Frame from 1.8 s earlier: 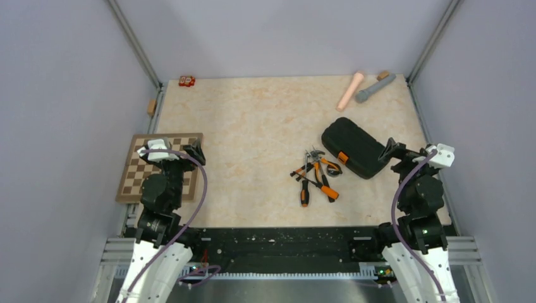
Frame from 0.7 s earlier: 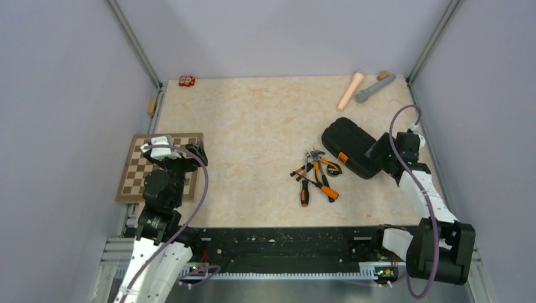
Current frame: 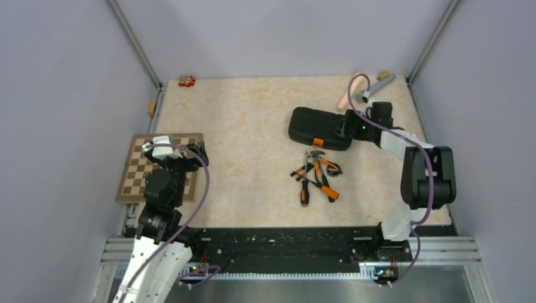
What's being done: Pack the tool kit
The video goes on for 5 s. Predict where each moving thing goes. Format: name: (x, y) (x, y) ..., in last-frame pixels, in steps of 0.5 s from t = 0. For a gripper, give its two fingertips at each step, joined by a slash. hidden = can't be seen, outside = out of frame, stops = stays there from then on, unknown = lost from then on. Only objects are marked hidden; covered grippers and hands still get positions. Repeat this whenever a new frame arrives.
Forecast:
black tool case with orange latch: (321, 129) (276, 150) (259, 161) (257, 161) (255, 161) (250, 161) stops
left gripper: (203, 143)/(207, 163) (211, 143)/(212, 164) (227, 120)/(233, 147) (236, 125)/(242, 151) (242, 130)/(248, 157) (232, 136)/(243, 161) (234, 129)/(245, 155) (228, 134)/(241, 157) (221, 135)/(238, 156) (216, 137)/(236, 156) (226, 151)/(225, 165)
right gripper: (339, 134)/(348, 112) (292, 144)/(304, 142) (285, 141)/(296, 146) (277, 152)/(288, 157) (268, 159)/(279, 165) (262, 153)/(272, 158) (264, 157)/(273, 162) (265, 160)/(274, 166) (263, 159)/(273, 165) (263, 157)/(273, 164) (266, 152)/(274, 157)

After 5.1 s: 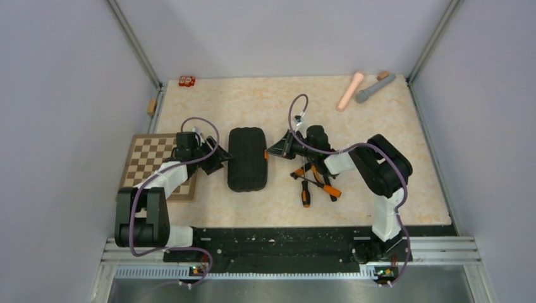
left gripper: (229, 157)/(221, 168) (230, 158)/(222, 170) (230, 157)/(222, 169) (233, 154)/(225, 163) (233, 153)/(226, 162) (233, 152)/(226, 161) (233, 151)/(226, 161) (233, 153)/(225, 164) (237, 162)/(233, 173) (236, 160)/(232, 171) (232, 153)/(227, 166)
right gripper: (267, 150)/(274, 155) (268, 148)/(276, 153) (266, 154)/(273, 160) (264, 154)/(271, 160) (262, 151)/(270, 157) (260, 148)/(269, 155) (262, 148)/(270, 154) (260, 145)/(268, 151) (242, 138)/(251, 143) (238, 143)/(252, 148) (234, 149)/(249, 154)

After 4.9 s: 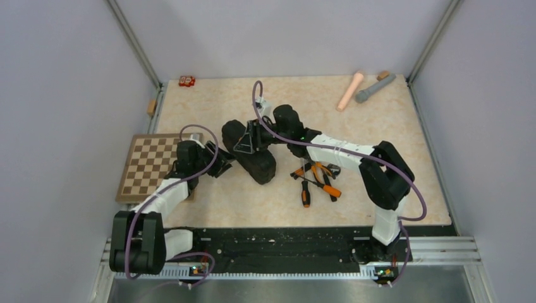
left gripper: (234, 157)/(229, 168) (223, 128)/(213, 147) (229, 125)/(219, 143) (231, 125)/(221, 141) (232, 125)/(222, 139) (232, 125)/(224, 138) (231, 125)/(225, 137) (232, 125)/(227, 137) (235, 126)/(229, 136) stops
right gripper: (234, 148)/(250, 153) (231, 151)/(247, 157) (230, 151)/(247, 157) (233, 150)/(248, 153) (236, 149)/(249, 149) (238, 150)/(249, 148) (239, 150)/(250, 147) (241, 151)/(251, 147) (244, 149)/(254, 146) stops

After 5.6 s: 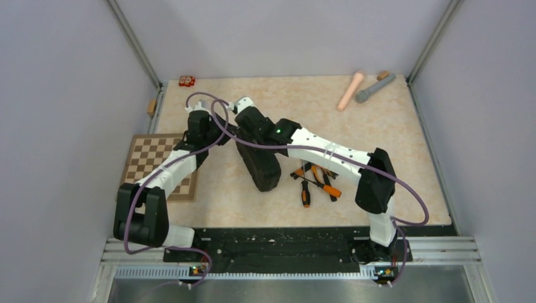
black tool case with orange latch: (258, 158) (265, 156) (272, 153) (278, 150) (275, 150) (266, 152) (257, 154) (253, 161) (251, 166) stops
orange-handled screwdriver: (321, 185) (321, 185) (321, 184) (322, 184) (322, 182) (321, 187) (317, 193) stops
left gripper: (237, 129)/(230, 139) (243, 138)/(235, 148) (250, 144)/(241, 154) (258, 150)/(247, 161) (259, 153)/(251, 161) (252, 157)/(246, 165) (239, 158)/(236, 168) (227, 145)/(238, 161) (219, 141)/(239, 160) (221, 143)/(241, 162) (223, 145)/(244, 162)
right gripper: (242, 142)/(254, 146) (253, 142)/(266, 145) (266, 141)/(279, 144) (278, 140)/(292, 142) (275, 139)/(290, 142) (263, 138)/(277, 141) (249, 141)/(265, 144) (246, 145)/(262, 148) (256, 152)/(271, 154) (258, 154)/(273, 157) (259, 155)/(273, 159)

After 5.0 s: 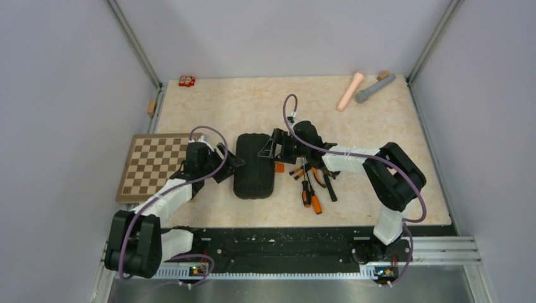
left gripper: (223, 145)/(244, 162) (222, 144)/(244, 161) (220, 144)/(243, 160) (218, 144)/(242, 160) (216, 149)/(237, 165) (211, 161)/(220, 178) (206, 174)/(203, 192) (219, 182)/(208, 197) (229, 185)/(216, 198) (229, 184)/(216, 196) (222, 165)/(222, 180)
right gripper: (259, 155)/(273, 159) (259, 156)/(274, 160) (257, 152)/(272, 156) (251, 144)/(268, 149) (243, 144)/(261, 149) (235, 160)/(254, 163) (227, 176)/(247, 177) (240, 157)/(252, 160) (256, 139)/(263, 144) (266, 145)/(273, 153) (279, 154)/(287, 160)

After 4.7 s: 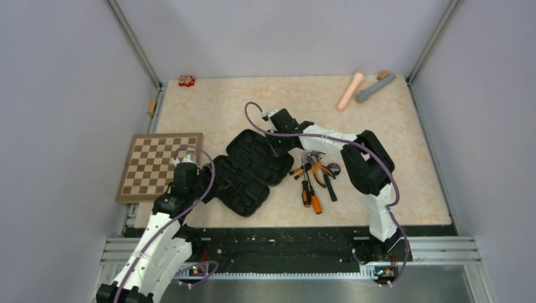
black tool case with orange latch: (250, 172) (259, 166) (260, 163) (260, 163) (260, 162) (260, 162) (257, 163) (253, 163) stops
left gripper: (229, 183)/(217, 195) (215, 148)/(227, 167) (208, 139)/(222, 161) (203, 136)/(214, 160) (200, 137)/(210, 162) stops
right gripper: (271, 148)/(277, 157) (286, 159)/(296, 163) (294, 157)/(305, 160) (300, 151)/(311, 155) (303, 155)/(313, 160) (300, 159)/(307, 167) (295, 159)/(299, 170) (289, 158)/(294, 169) (289, 159)/(295, 170) (305, 164)/(313, 175) (306, 171)/(313, 182)

